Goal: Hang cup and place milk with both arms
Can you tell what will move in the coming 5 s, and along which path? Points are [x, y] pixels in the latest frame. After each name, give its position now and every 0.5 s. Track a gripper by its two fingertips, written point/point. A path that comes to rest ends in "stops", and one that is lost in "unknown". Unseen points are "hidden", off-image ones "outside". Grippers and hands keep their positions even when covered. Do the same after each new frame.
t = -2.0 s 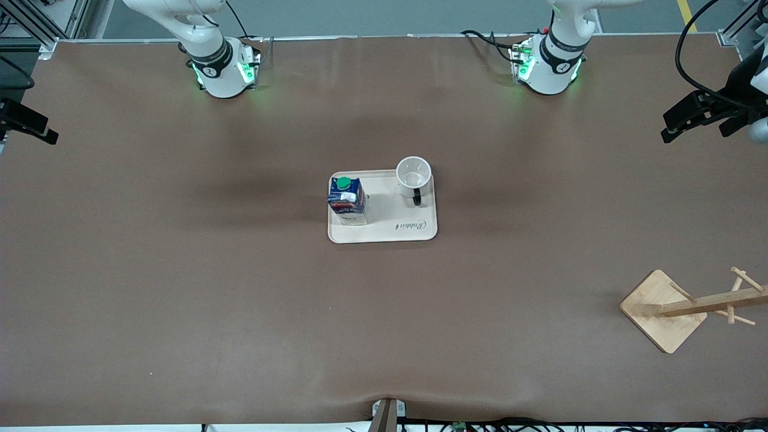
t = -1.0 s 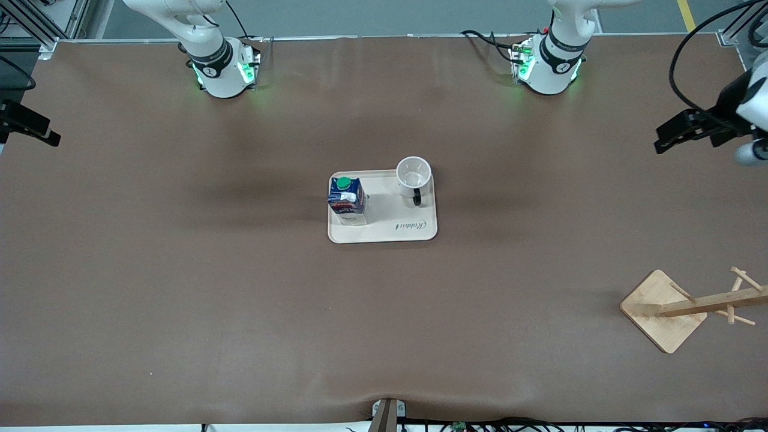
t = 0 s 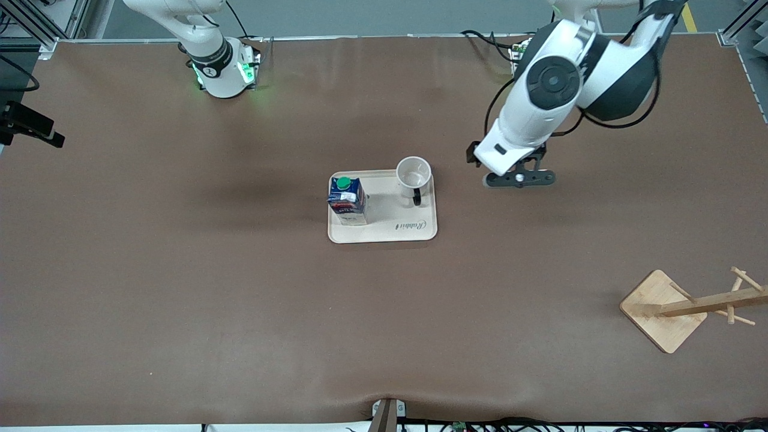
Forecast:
white smiley mug: [414, 178] [414, 178] [414, 178] [413, 178] [431, 191] [470, 217] [558, 239] [637, 249] [670, 248] [704, 247] [719, 249]
robot's left gripper: [479, 162]/[518, 161] [445, 169]/[480, 171] [417, 162]/[447, 164] [417, 170]/[435, 170] [423, 180]/[425, 180] [458, 202]/[461, 202] [593, 241]/[596, 241] [682, 240]/[685, 240] [732, 237]/[735, 237] [740, 244]/[744, 244] [743, 250]/[746, 250]
robot's right gripper: [13, 140]/[61, 143] [12, 140]/[60, 143] [12, 140]/[60, 143] [13, 141]/[61, 144] [25, 149]/[71, 151] [62, 174]/[104, 176] [66, 188]/[108, 189] [133, 196]/[169, 195] [252, 191]/[289, 196] [315, 201]/[350, 205] [322, 196]/[356, 203]

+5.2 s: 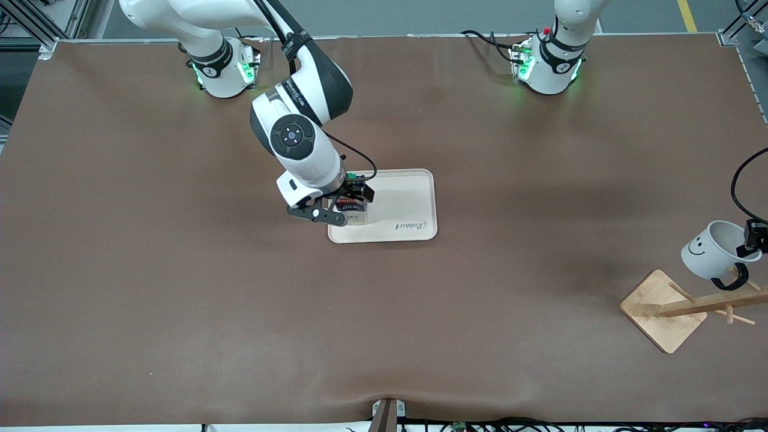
white smiley mug: [716, 252] [716, 294] [716, 286] [715, 294] [715, 291] [715, 288] [717, 285] [717, 285] [716, 287] [718, 282] [718, 281]
blue milk carton: [347, 199] [347, 199] [347, 199] [347, 200] [340, 202] [307, 207] [244, 209] [186, 211] [153, 209] stops
robot's left gripper: [742, 253]/[744, 254] [729, 255]/[755, 261] [718, 242]/[765, 247] [682, 233]/[726, 226] [649, 229]/[691, 218] [673, 231]/[722, 222] [670, 223]/[720, 214] [648, 214]/[701, 207] [651, 181]/[704, 172] [649, 155]/[699, 148] [644, 144]/[692, 138]
robot's right gripper: [327, 193]/[361, 200] [323, 195]/[357, 203] [324, 190]/[358, 198] [329, 188]/[363, 195] [331, 192]/[355, 198] [290, 194]/[313, 202] [221, 199]/[245, 207] [149, 201]/[173, 207] [112, 201]/[135, 206] stops

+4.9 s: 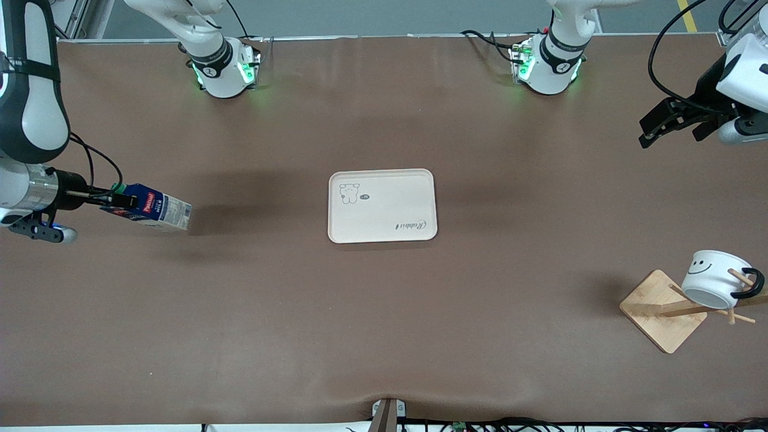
robot's left gripper: [644, 144]/[693, 137] [642, 144]/[690, 138] [641, 143]/[690, 137] [641, 143]/[689, 137] [641, 143]/[689, 136] [641, 142]/[689, 136] [642, 139]/[690, 133] [645, 135]/[693, 129] [651, 130]/[700, 123] stops
robot's right gripper: [115, 197]/[135, 202] [119, 197]/[139, 202] [120, 196]/[140, 201] [121, 195]/[141, 200] [121, 195]/[140, 201] [121, 195]/[141, 201] [116, 194]/[142, 201] [113, 193]/[143, 202] [99, 185]/[131, 193] [55, 195]/[94, 202] outside/[49, 191]

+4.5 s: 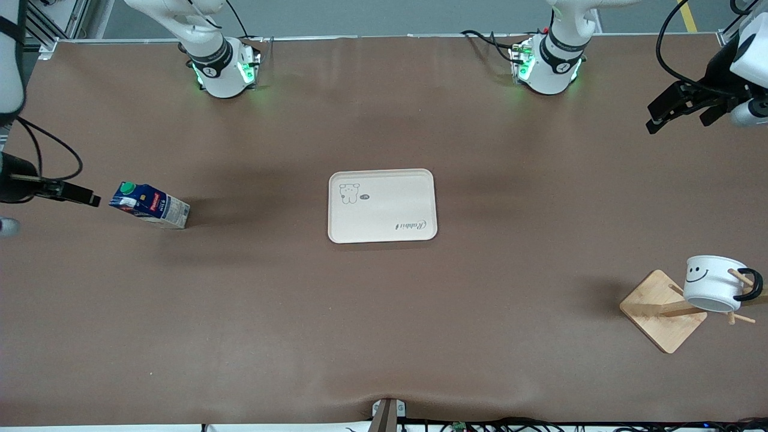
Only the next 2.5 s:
robot's right gripper: [59, 195]/[98, 202] outside/[47, 194] [6, 149]/[55, 153] [9, 136]/[57, 140] [1, 137]/[53, 143] [0, 138]/[52, 144]

